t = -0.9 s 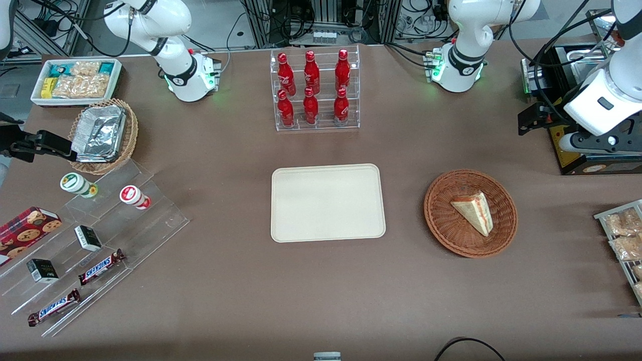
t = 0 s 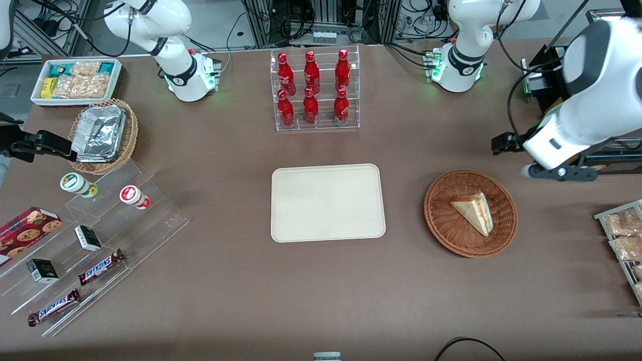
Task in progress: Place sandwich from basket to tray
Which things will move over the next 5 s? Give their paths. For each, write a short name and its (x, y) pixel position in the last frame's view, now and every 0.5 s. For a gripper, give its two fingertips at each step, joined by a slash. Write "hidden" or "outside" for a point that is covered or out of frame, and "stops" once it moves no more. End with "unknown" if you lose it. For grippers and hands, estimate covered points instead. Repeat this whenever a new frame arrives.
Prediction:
triangular sandwich: (475, 212) (475, 212) (475, 212) (475, 212) (475, 212) (475, 212) (475, 211) (471, 210) (425, 214) (366, 212) (338, 206)
gripper: (495, 153)/(532, 155) (475, 177)/(506, 179) (476, 189)/(505, 183) (479, 201)/(497, 181) (473, 204)/(490, 184) (468, 211)/(484, 192) (468, 208)/(478, 196) (475, 201)/(479, 197) (417, 203)/(421, 201) (364, 200)/(368, 199) (334, 191)/(338, 190)

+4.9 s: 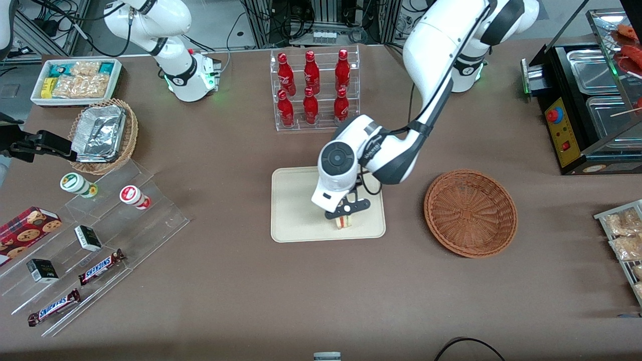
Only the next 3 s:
gripper: (337, 194)/(342, 192) (331, 189)/(336, 188) (331, 192)/(335, 190) (323, 197)/(340, 190) (322, 197)/(348, 186) (363, 196)/(395, 191) (435, 194)/(470, 190)

